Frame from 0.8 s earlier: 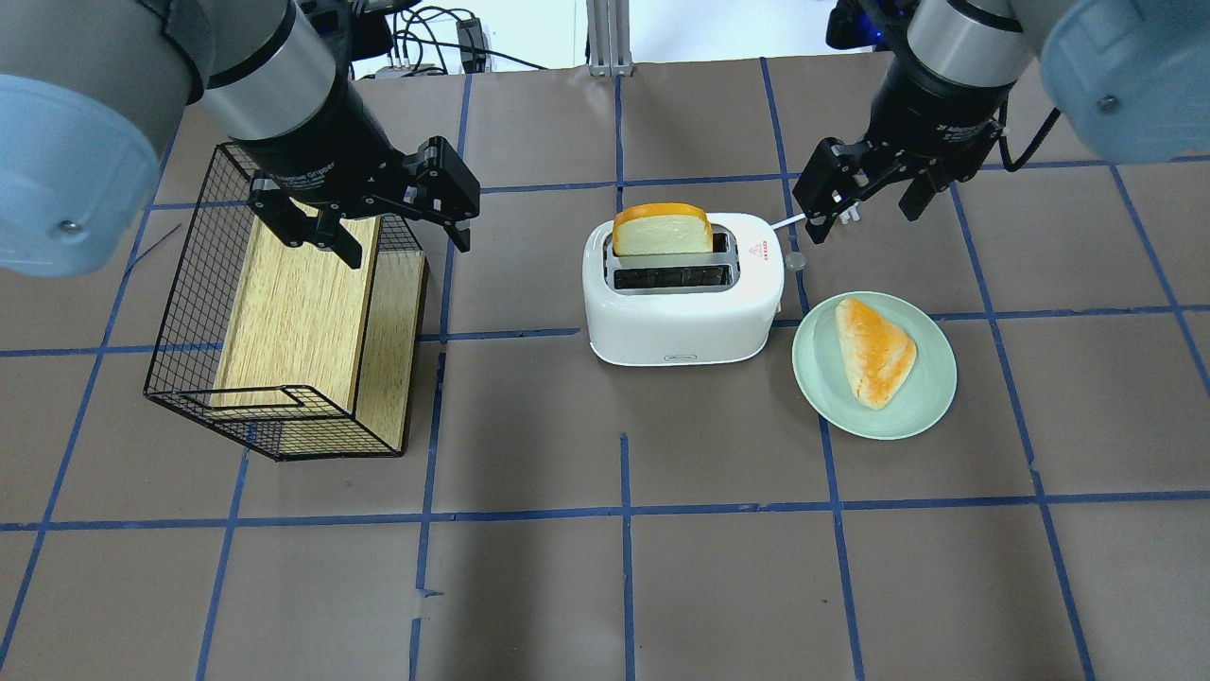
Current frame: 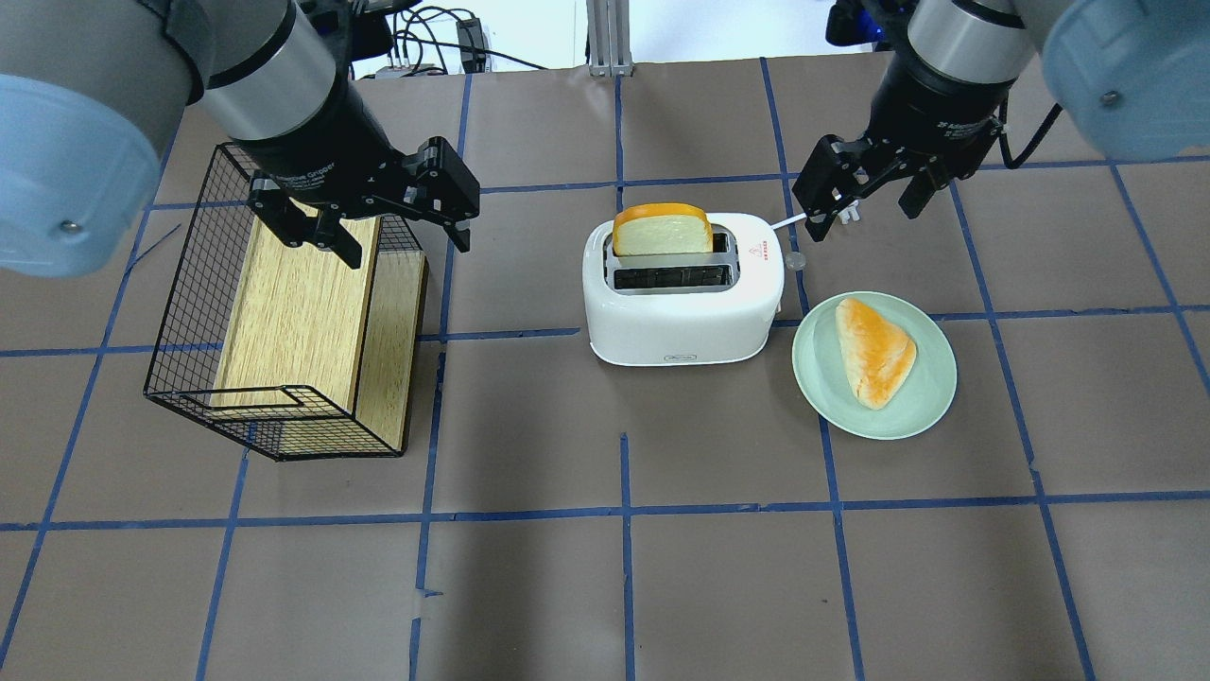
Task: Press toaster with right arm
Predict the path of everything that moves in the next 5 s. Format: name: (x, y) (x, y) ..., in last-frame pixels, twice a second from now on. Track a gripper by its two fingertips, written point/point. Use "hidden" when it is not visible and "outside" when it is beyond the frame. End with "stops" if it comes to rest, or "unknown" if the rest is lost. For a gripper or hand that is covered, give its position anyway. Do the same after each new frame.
right gripper: (817, 238)/(909, 216) (839, 254)/(882, 221) (836, 259)/(864, 232) (830, 262)/(848, 243) (824, 266)/(831, 255) (816, 270)/(821, 261) (809, 275)/(815, 265) (805, 280)/(811, 271) (804, 287)/(809, 277) (804, 288)/(809, 278) (809, 259)/(814, 251)

